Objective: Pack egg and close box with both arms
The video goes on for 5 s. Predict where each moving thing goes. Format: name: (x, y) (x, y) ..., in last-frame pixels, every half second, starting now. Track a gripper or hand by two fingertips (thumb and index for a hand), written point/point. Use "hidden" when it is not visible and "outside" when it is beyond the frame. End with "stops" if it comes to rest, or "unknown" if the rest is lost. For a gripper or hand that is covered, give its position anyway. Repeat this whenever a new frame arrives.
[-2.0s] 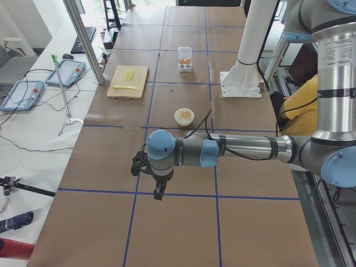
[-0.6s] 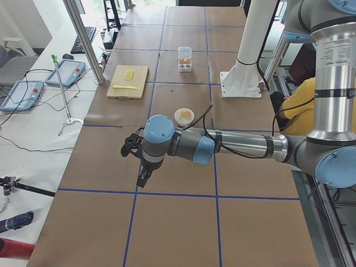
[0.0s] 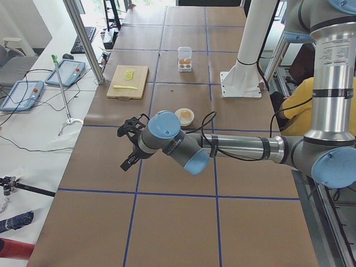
human hand: outside outside outside (281, 92)/(278, 96) outside outside (288, 92)/(284, 93) (289, 93)/(284, 95) (290, 95)/(284, 97) stops
robot's left gripper: (126, 165)/(141, 151) (140, 149)/(155, 136) (152, 133)/(161, 119) (170, 123)/(173, 111) (178, 120)/(180, 110) (182, 116)/(184, 108) (182, 116)/(184, 108) stops

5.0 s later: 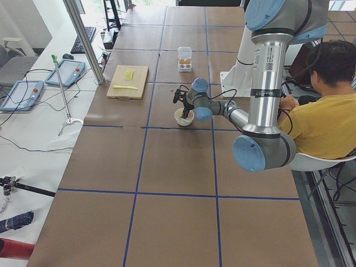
brown egg: (185, 115) (185, 115) (185, 115) (183, 108) (178, 95) (173, 82) (175, 72) (178, 65) (183, 63) (185, 63) (186, 64)
robot's left gripper: (183, 118)/(185, 111) (182, 119)/(185, 112) (182, 119)/(184, 113) (181, 117)/(184, 111) (176, 108)/(179, 103) (168, 82)/(173, 78) (169, 69)/(174, 66) (177, 63)/(182, 61) (182, 62)/(187, 59) stops

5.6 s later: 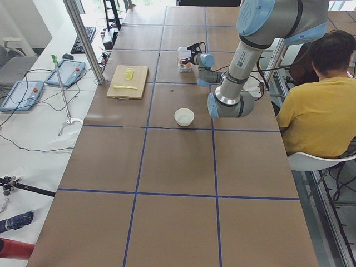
robot's left gripper: (183, 60)/(192, 56) (183, 58)/(192, 54) (177, 58)/(187, 54) (171, 64)/(181, 59) (148, 80)/(160, 76) (120, 110)/(136, 106) (120, 161)/(134, 150) (133, 203)/(142, 185) (151, 200)/(157, 179) (149, 194)/(156, 174) (148, 194)/(155, 173)
robot's right gripper: (180, 6)/(179, 3) (180, 6)/(179, 3) (180, 6)/(179, 3) (180, 6)/(179, 3) (180, 6)/(179, 3) (180, 6)/(179, 3) (180, 6)/(179, 3) (179, 5)/(178, 2) (179, 9)/(178, 5) (180, 23)/(181, 20) (183, 36)/(183, 36)

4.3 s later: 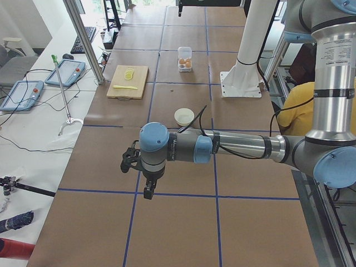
robot's left gripper: (150, 196)/(157, 175) (148, 194)/(155, 173) (148, 193)/(155, 173) (147, 193)/(154, 173) (147, 194)/(154, 173) (147, 194)/(155, 174) (147, 194)/(154, 174) (147, 194)/(155, 174) (147, 194)/(155, 174) (149, 197)/(156, 177) (154, 202)/(160, 181)
robot's right gripper: (180, 17)/(180, 14) (182, 31)/(183, 31) (183, 45)/(183, 45) (182, 55)/(182, 55) (179, 55)/(180, 54) (175, 45)/(177, 41) (177, 23)/(176, 18) (182, 6)/(180, 1) (189, 8)/(188, 3) stops

